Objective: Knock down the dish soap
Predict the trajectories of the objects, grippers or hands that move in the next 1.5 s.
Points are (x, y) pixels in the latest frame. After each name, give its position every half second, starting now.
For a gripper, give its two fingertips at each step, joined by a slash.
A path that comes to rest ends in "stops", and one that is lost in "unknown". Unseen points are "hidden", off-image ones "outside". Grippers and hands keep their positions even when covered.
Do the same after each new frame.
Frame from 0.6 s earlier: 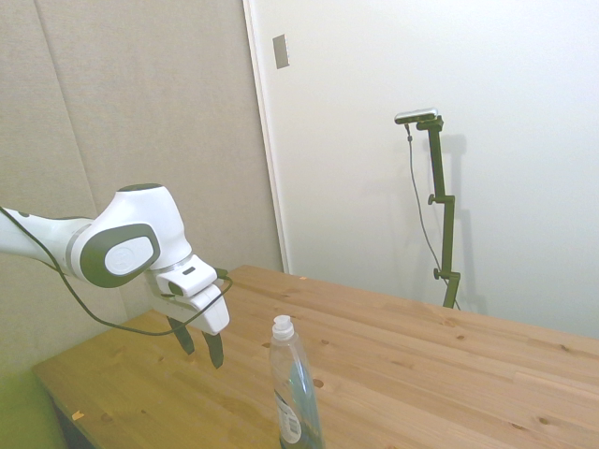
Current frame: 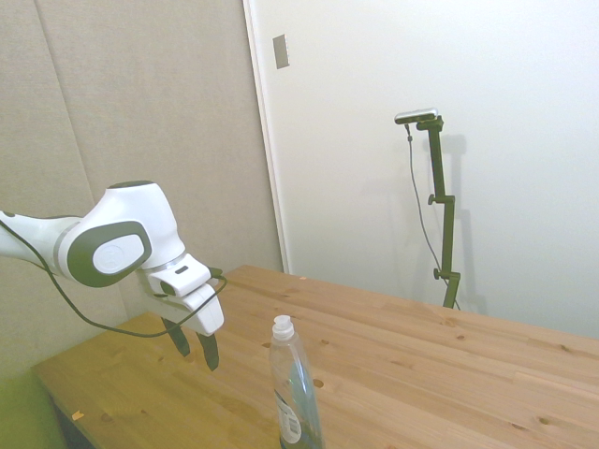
clear dish soap bottle: (296, 393) (296, 393) (306, 390) (316, 387)
gripper: (213, 364)/(188, 351) (237, 376)/(221, 365) (258, 391)/(252, 386) (299, 369)/(299, 369)

